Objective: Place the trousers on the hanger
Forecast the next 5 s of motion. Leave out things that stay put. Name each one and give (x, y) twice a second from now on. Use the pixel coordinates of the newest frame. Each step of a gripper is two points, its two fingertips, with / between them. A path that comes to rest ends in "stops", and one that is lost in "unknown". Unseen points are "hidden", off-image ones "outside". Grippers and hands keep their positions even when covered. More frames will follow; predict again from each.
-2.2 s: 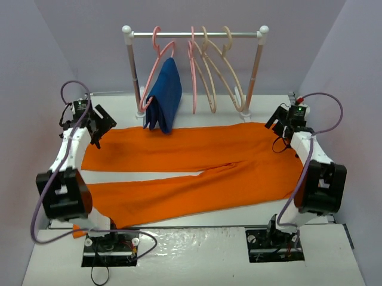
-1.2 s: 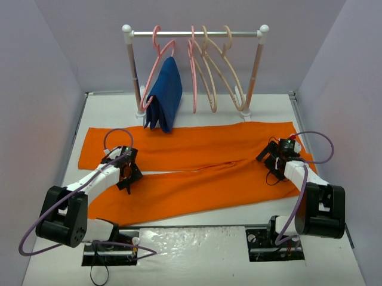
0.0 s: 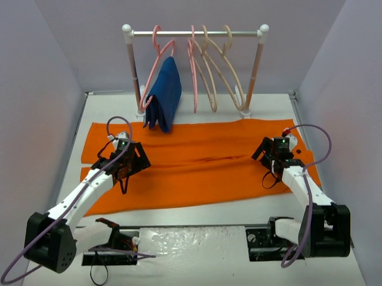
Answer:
robot's left gripper: (134, 169)/(147, 163) (130, 176)/(144, 170) (131, 175)/(146, 171) (134, 175)/(150, 171) (135, 175)/(150, 172) (136, 176)/(151, 173) (137, 177)/(152, 173) (117, 164)/(130, 153) (105, 134)/(117, 121) (108, 131)/(119, 119) (106, 134)/(115, 126)
robot's right gripper: (255, 156)/(269, 165) (259, 171)/(271, 186) (279, 162)/(291, 179) (298, 179)/(306, 196) (297, 188)/(297, 188) (305, 178)/(309, 190) (284, 162)/(296, 177) (278, 141)/(292, 153) (268, 132)/(284, 142) (260, 135)/(277, 144) (260, 137)/(276, 145)

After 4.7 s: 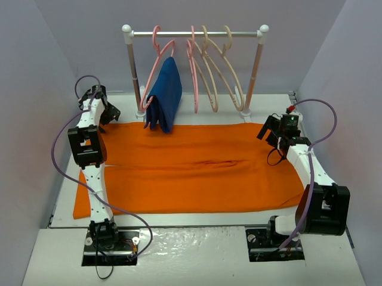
orange trousers: (195, 169) (195, 170) (195, 171) (197, 172) (198, 173) (198, 173) (197, 172) (196, 173) (197, 177) (197, 181) (198, 182)
robot's left gripper: (107, 132)/(117, 121) (109, 133)/(111, 131) (108, 143)/(108, 143) (105, 142)/(105, 142) (102, 150)/(102, 150) (99, 150)/(99, 150) (97, 145)/(97, 145) (89, 119)/(89, 119) (80, 138)/(80, 138) (80, 164)/(80, 164) (83, 187)/(84, 185)
robot's right gripper: (260, 135)/(276, 143) (259, 138)/(275, 146) (263, 128)/(280, 137) (274, 119)/(288, 130) (270, 120)/(283, 130) (272, 121)/(283, 131) (282, 129)/(282, 129) (291, 114)/(291, 114) (307, 121)/(307, 121) (314, 153)/(314, 153) (316, 168)/(317, 174)

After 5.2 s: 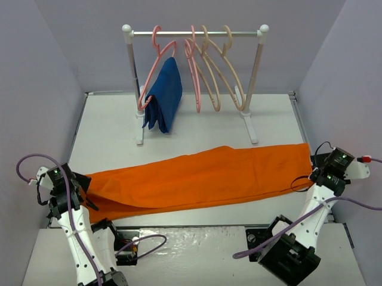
orange trousers: (198, 182) (198, 181) (198, 182) (198, 181) (203, 174) (206, 167) stops
robot's left gripper: (81, 188)/(83, 182) (102, 177)/(116, 165) (71, 186)/(90, 168) (100, 183)/(118, 171) (123, 183)/(139, 172) (125, 166)/(140, 155) (87, 174)/(103, 161) (85, 164)/(101, 154) (92, 167)/(102, 162) (100, 162)/(100, 162) (92, 148)/(92, 148)
robot's right gripper: (316, 160)/(319, 173) (256, 150)/(267, 158) (251, 158)/(263, 165) (249, 160)/(262, 165) (262, 158)/(272, 166) (264, 155)/(274, 163) (239, 146)/(252, 149) (230, 159)/(243, 160) stops

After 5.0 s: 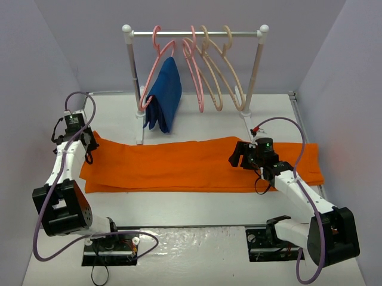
robot's left gripper: (92, 148)/(92, 148) (83, 162)/(88, 160) (89, 158)/(105, 150) (102, 153)/(110, 148) (94, 148)/(101, 142) (89, 150)/(98, 140) (76, 172)/(91, 160) (76, 171)/(92, 161) (83, 170)/(97, 161) (86, 170)/(100, 161) (99, 165)/(99, 164)

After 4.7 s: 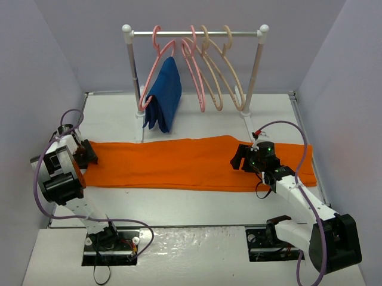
orange trousers: (199, 164) (202, 165) (186, 158) (150, 154) (167, 156) (185, 157) (201, 157) (212, 158) (219, 159) (220, 162) (222, 163)
robot's left gripper: (92, 167)/(97, 164) (103, 166)/(104, 165) (84, 131)/(84, 130) (58, 119)/(59, 118) (114, 129)/(115, 128) (170, 121)/(171, 121) (220, 125)/(221, 124) (250, 126)/(251, 125) (259, 135)/(259, 135) (260, 152)/(272, 153) (232, 153)/(249, 158)
robot's right gripper: (231, 162)/(243, 163) (231, 162)/(243, 163) (232, 160)/(244, 161) (231, 159)/(244, 161) (233, 152)/(246, 154) (240, 146)/(255, 148) (256, 140)/(276, 145) (277, 129)/(302, 138) (278, 133)/(304, 141) (276, 136)/(301, 144) (261, 138)/(283, 144)

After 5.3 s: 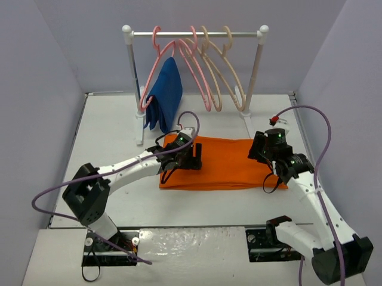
orange trousers: (222, 163) (221, 163) (195, 171) (195, 172) (195, 173) (193, 171) (191, 170) stops
robot's left gripper: (191, 164)/(204, 165) (181, 172)/(190, 170) (152, 186)/(160, 183) (159, 168)/(168, 166) (152, 175)/(160, 171) (142, 168)/(153, 164) (135, 158)/(144, 152) (124, 146)/(136, 139) (98, 153)/(120, 146) (106, 165)/(127, 160) (108, 164)/(129, 160)
robot's right gripper: (251, 151)/(262, 154) (246, 175)/(251, 177) (220, 178)/(226, 180) (230, 138)/(236, 140) (239, 155)/(243, 158) (231, 158)/(239, 159) (222, 172)/(231, 172) (227, 153)/(237, 153) (233, 95)/(255, 91) (220, 76)/(234, 71) (224, 76)/(227, 75)

